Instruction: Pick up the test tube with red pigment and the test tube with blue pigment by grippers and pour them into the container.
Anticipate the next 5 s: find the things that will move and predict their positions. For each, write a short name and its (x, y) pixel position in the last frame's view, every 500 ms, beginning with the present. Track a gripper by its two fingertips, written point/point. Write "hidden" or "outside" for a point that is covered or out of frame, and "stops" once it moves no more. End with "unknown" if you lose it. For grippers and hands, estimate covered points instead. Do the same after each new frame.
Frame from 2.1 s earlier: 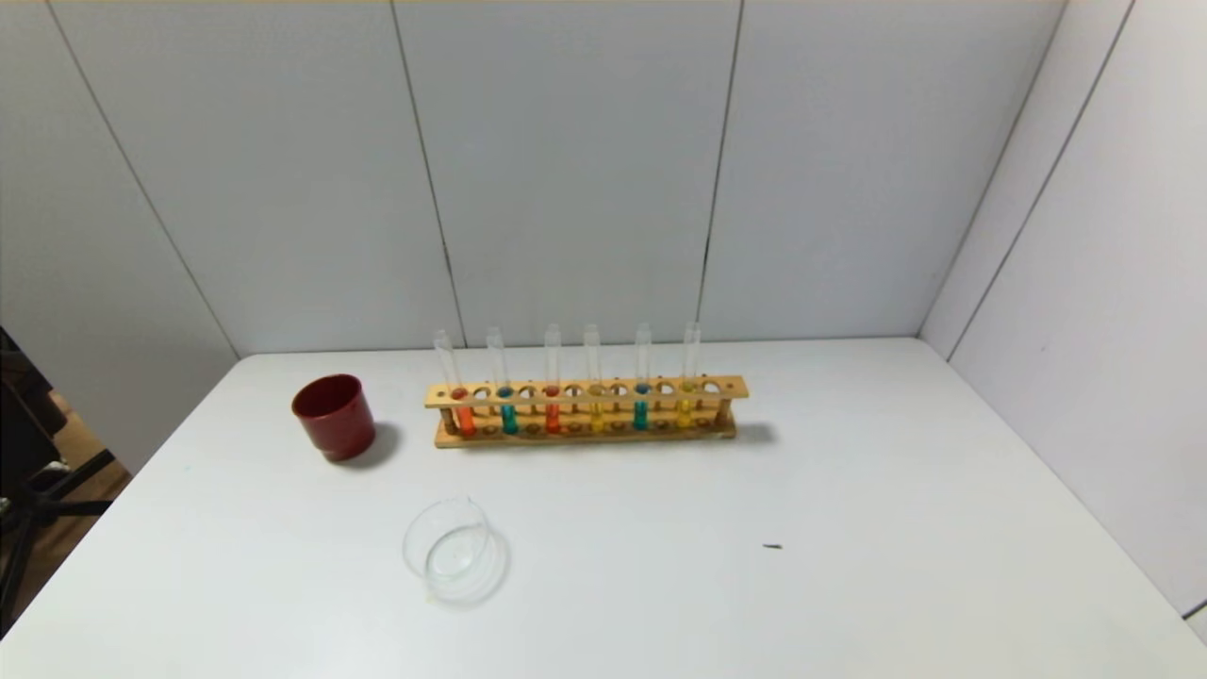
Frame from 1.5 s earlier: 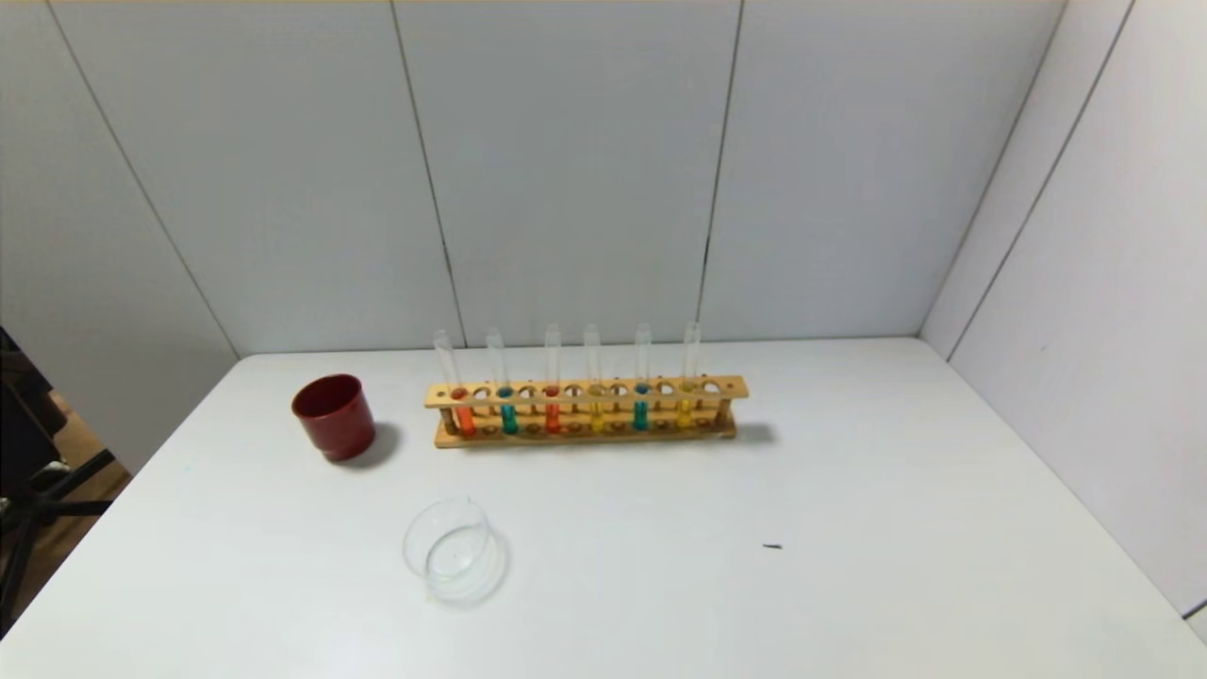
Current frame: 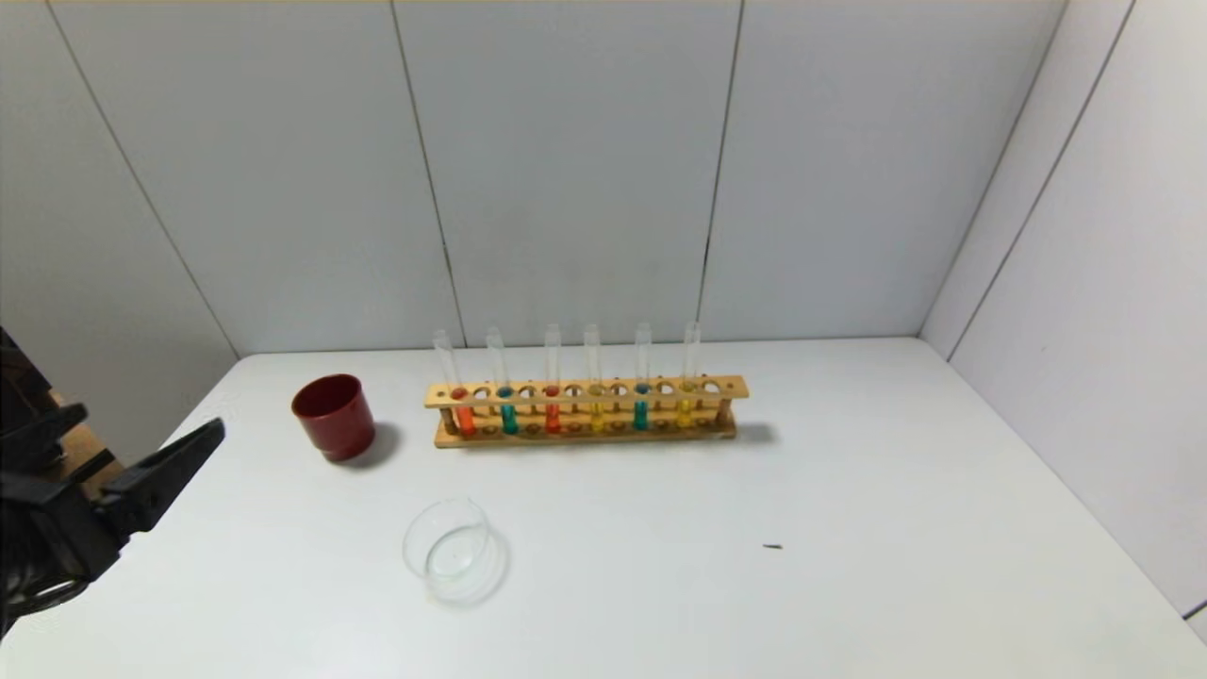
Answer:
robot's left gripper: (95, 424)/(218, 435) (242, 387)/(340, 394) (330, 380)/(416, 386) (378, 385)/(457, 395) (398, 389)/(472, 399) (404, 375)/(477, 384) (407, 361)/(480, 370) (412, 355)/(484, 364) (412, 354)/(484, 362) (417, 350)/(480, 357) (442, 354)/(455, 355)

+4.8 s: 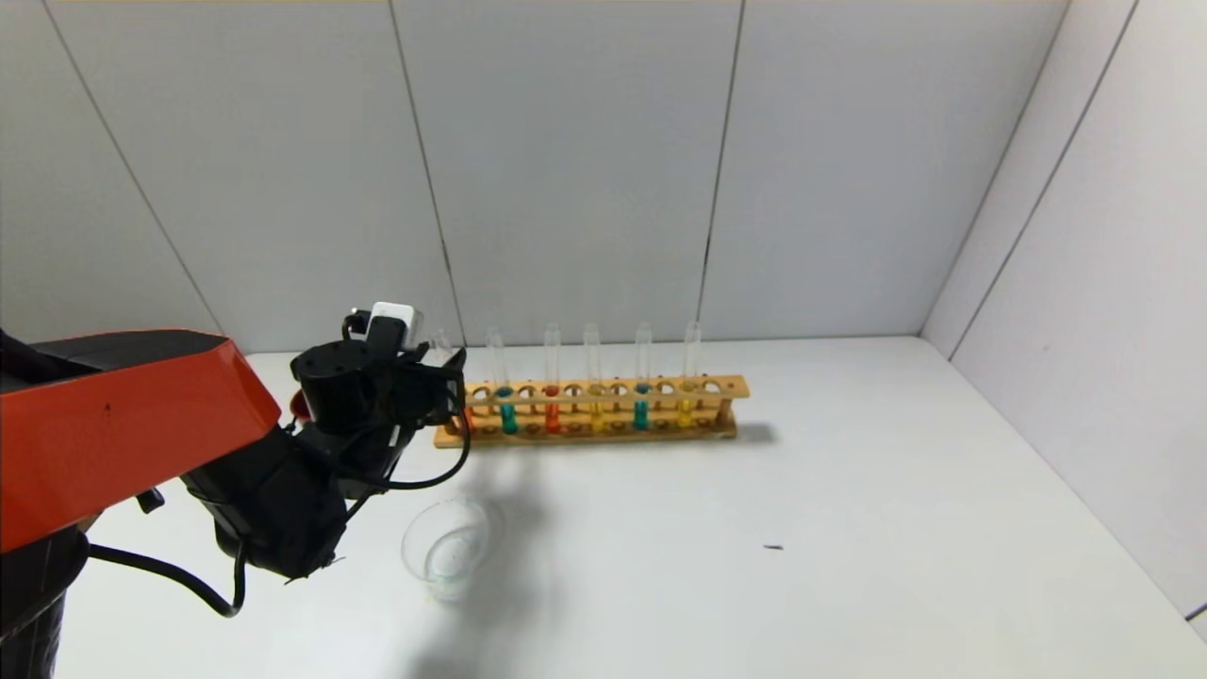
test tube with red pigment: (453, 381) (451, 378) (449, 375) (447, 370) (441, 339) (426, 312) (396, 317) (357, 386) (334, 469) (326, 533) (323, 575)
robot's left gripper: (432, 352)/(464, 356) (441, 354)/(453, 355) (442, 354)/(454, 355) (438, 338)/(450, 339) (430, 309)/(442, 311) (421, 277)/(434, 278) (397, 268)/(411, 269) (355, 339)/(370, 342) (346, 423)/(360, 430) (358, 484)/(371, 492) (363, 523)/(375, 533)

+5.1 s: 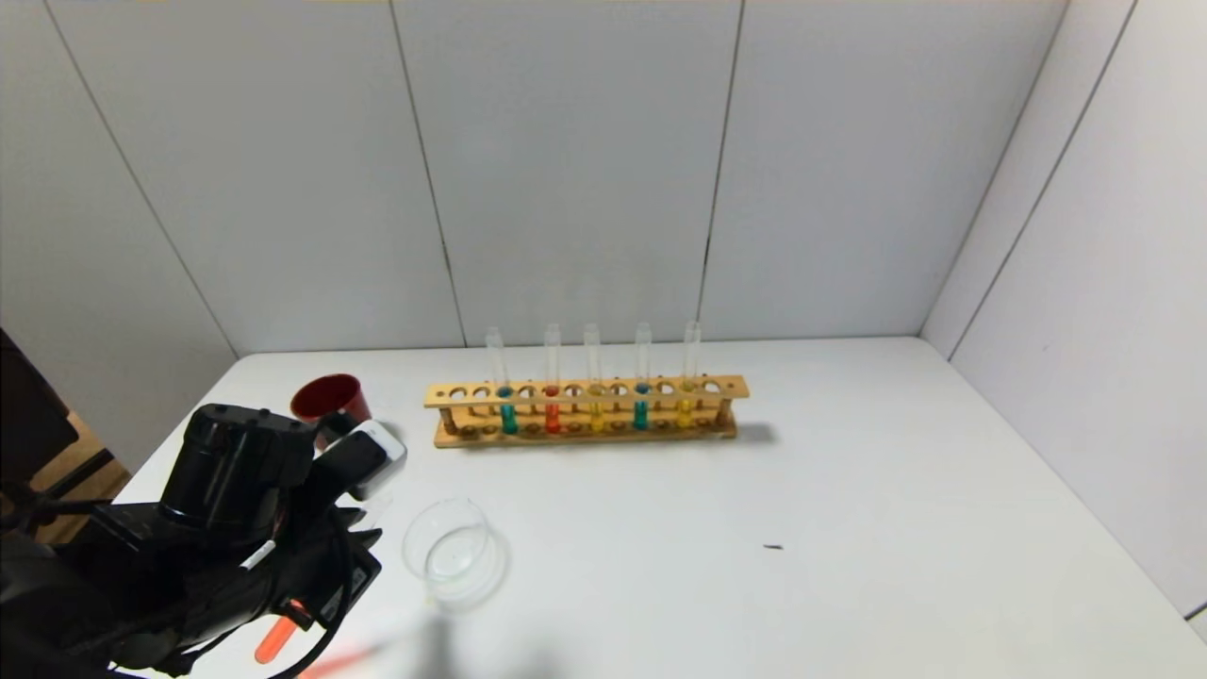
test tube with red pigment: (323, 579) (338, 576) (340, 591) (335, 603) (331, 603) (328, 598) (327, 588) (329, 580) (337, 578) (339, 574) (334, 567)
robot's left gripper: (364, 523)/(375, 534) (385, 520)/(395, 531) (392, 543)/(401, 555) (390, 556)/(399, 568) (381, 560)/(389, 572) (383, 554)/(390, 566) (381, 542)/(388, 556) (386, 542)/(392, 556) stops

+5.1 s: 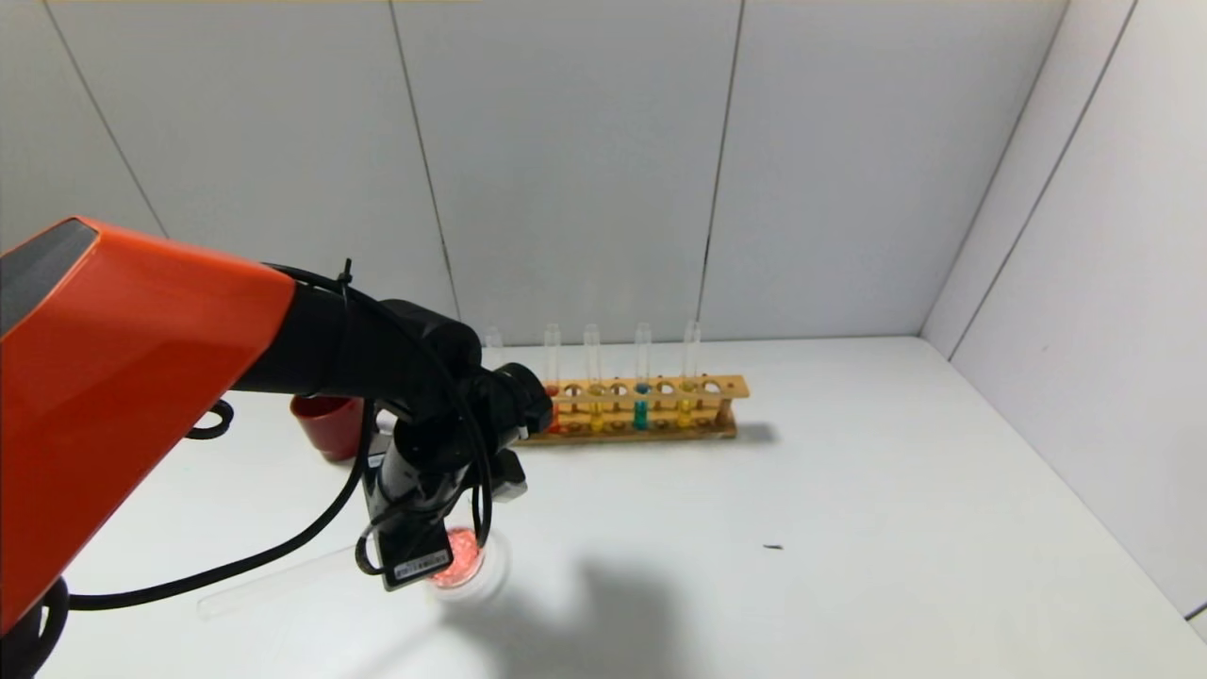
test tube with red pigment: (332, 566) (329, 559) (325, 557) (323, 558) (324, 558) (329, 551) (331, 558) (342, 575) (352, 556) (339, 494) (319, 409)
robot's left gripper: (392, 539)/(396, 554) (392, 535)/(395, 550) (394, 541)/(397, 557) (382, 549)/(383, 565) (385, 556)/(386, 572) (394, 543)/(396, 559) (397, 534)/(400, 549) (405, 530)/(414, 543) (404, 511)/(416, 519) (375, 450)/(390, 453) (331, 358)/(347, 359)

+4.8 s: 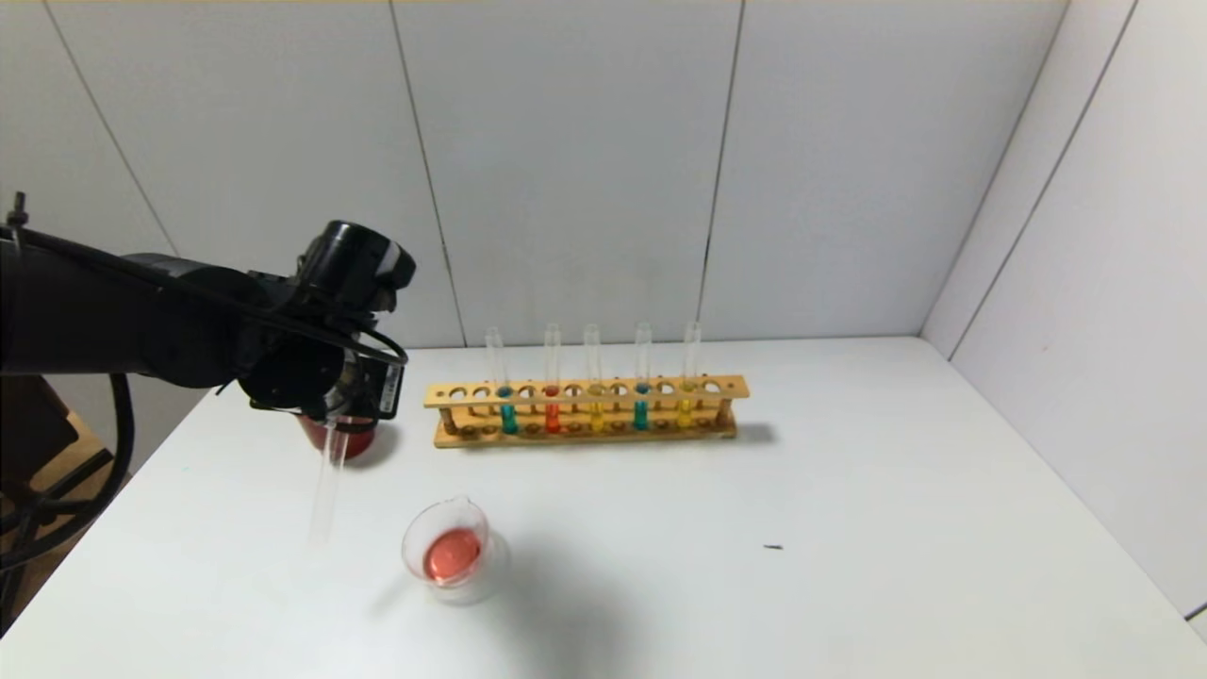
test tube with red pigment: (332, 456) (300, 342) (279, 275) (278, 273) (285, 279) (296, 290) (307, 302) (306, 305) (312, 327) (314, 357) (315, 379)
robot's left gripper: (346, 399)/(361, 401) (297, 300)/(313, 300) (269, 227)/(285, 227) (258, 226)/(273, 226) (284, 247)/(298, 247) (305, 279)/(318, 277) (299, 266)/(312, 265) (290, 261)/(304, 260) (303, 294)/(317, 292) (305, 317)/(318, 316) (299, 353)/(312, 351)

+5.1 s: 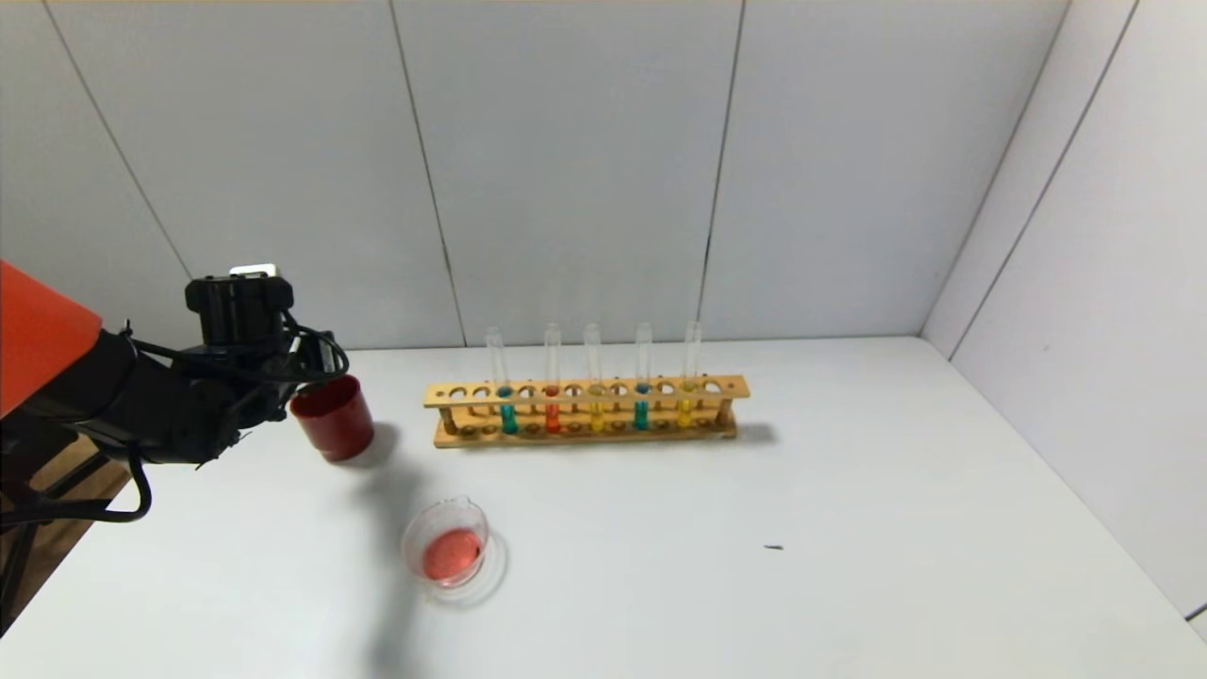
robot's left gripper: (299, 352)/(312, 350) (296, 354)/(313, 351) (267, 353)/(337, 342) (256, 340)/(345, 330) (287, 342)/(387, 340) (341, 361)/(449, 367) (404, 378)/(505, 381) (447, 385)/(537, 388) (451, 382)/(534, 384) (455, 371)/(534, 372) (453, 354)/(530, 356)

